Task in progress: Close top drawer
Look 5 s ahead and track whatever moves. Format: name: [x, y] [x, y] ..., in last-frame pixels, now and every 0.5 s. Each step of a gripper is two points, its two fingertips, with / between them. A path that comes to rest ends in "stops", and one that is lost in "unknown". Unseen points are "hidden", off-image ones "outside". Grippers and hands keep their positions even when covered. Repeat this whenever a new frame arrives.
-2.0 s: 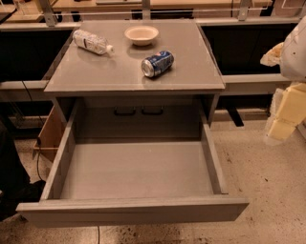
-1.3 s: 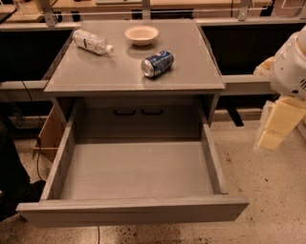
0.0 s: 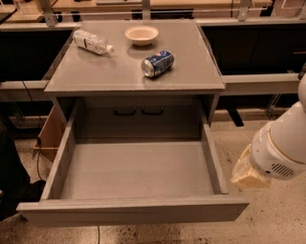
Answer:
gray top drawer: [136, 157] [136, 157] [136, 157] [136, 157] [136, 157] [136, 157] [136, 156] [136, 153] [136, 150] [136, 149] [136, 148]
robot gripper with yellow fingers: [234, 183]/[232, 177] [230, 187]/[229, 182] [227, 191]/[225, 187] [211, 209]/[211, 205] [202, 215]/[203, 211] [200, 212]/[201, 208] [198, 210]/[199, 206] [195, 207]/[197, 203] [192, 205]/[194, 201] [193, 205]/[195, 201] [195, 205]/[196, 201]

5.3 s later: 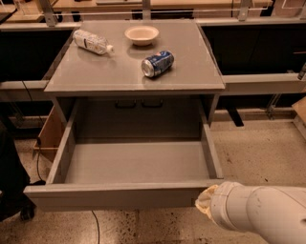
gray top drawer: [136, 147] [136, 142] [136, 138] [136, 137] [136, 133] [137, 128] [137, 121] [137, 114] [137, 112] [137, 112] [137, 109]
robot gripper with yellow fingers: [196, 205]/[197, 202] [199, 201]/[202, 193] [203, 196]/[207, 184] [200, 188]/[203, 182] [197, 179]/[198, 175] [193, 169]/[195, 165] [188, 159]/[190, 155] [184, 150]/[186, 147] [183, 147]/[185, 144] [189, 145]/[191, 142] [195, 142]/[197, 138]

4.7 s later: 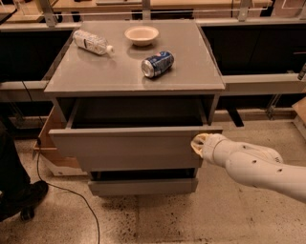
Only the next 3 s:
gray top drawer: [137, 112] [137, 107] [137, 104] [137, 102] stops
robot gripper with yellow fingers: [191, 145]/[193, 142] [195, 141]/[197, 137] [194, 138]/[196, 134] [193, 135]/[195, 132] [194, 134]/[196, 131] [198, 137]/[199, 134] [204, 139]/[206, 136]

